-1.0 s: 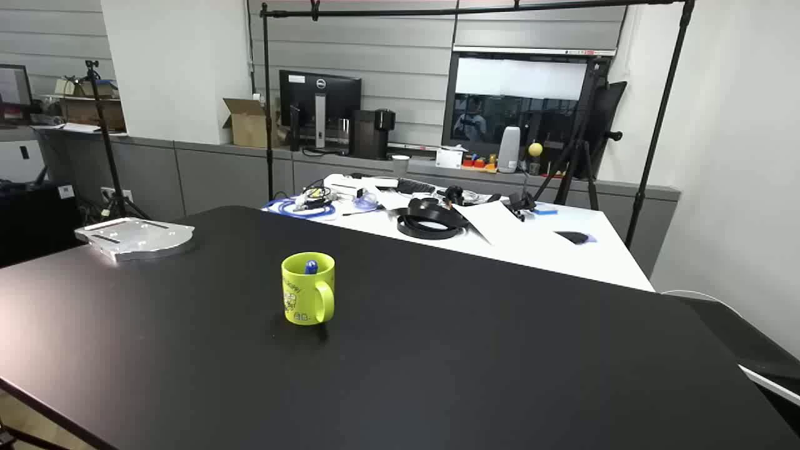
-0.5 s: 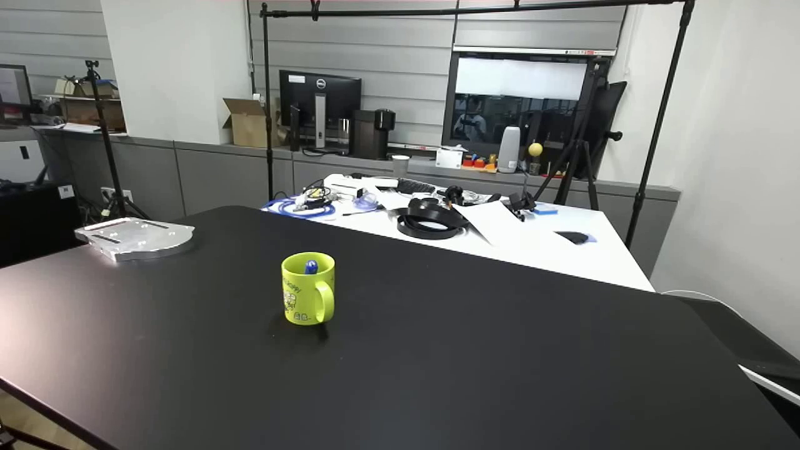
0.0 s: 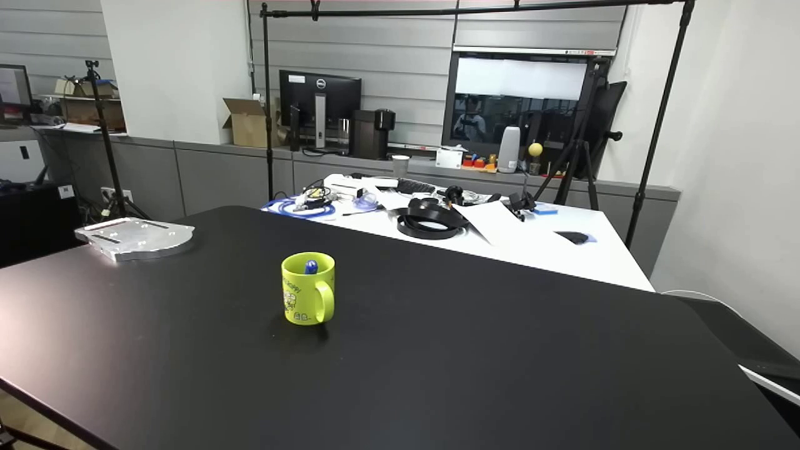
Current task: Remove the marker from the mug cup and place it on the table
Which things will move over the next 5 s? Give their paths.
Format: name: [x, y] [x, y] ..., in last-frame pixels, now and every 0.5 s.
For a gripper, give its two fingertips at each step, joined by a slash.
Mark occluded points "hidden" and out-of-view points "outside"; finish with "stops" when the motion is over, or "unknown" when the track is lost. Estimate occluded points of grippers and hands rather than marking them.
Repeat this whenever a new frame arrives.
blue-capped marker: [310, 291] [310, 291] [310, 291] [310, 291] [310, 291] [310, 291] [310, 291] [310, 291] [310, 291] [312, 290] [319, 276]
gripper: outside [346, 77]/[266, 67] [333, 162]/[268, 156] [337, 181]/[276, 179] [350, 197]/[292, 195] [340, 241]/[283, 238] [329, 267]/[272, 263] [330, 267]/[274, 264] [329, 267]/[284, 264] [321, 272]/[303, 271] [324, 257]/[311, 256]

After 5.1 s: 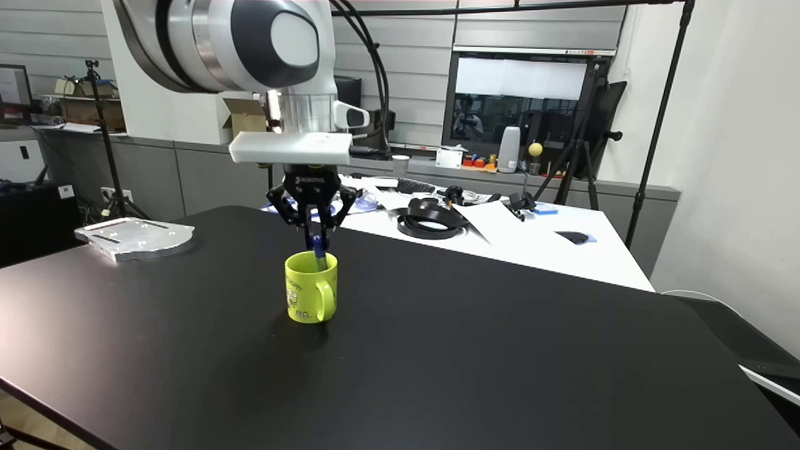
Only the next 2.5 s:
blue-capped marker: [321, 271] [341, 262] [361, 253] [371, 258] [364, 292] [357, 304]
gripper: [326, 246]/[313, 246] [336, 192]/[323, 193] [370, 188]/[357, 188] [380, 236]/[367, 234] [372, 266]/[360, 264] [370, 272]/[345, 268]

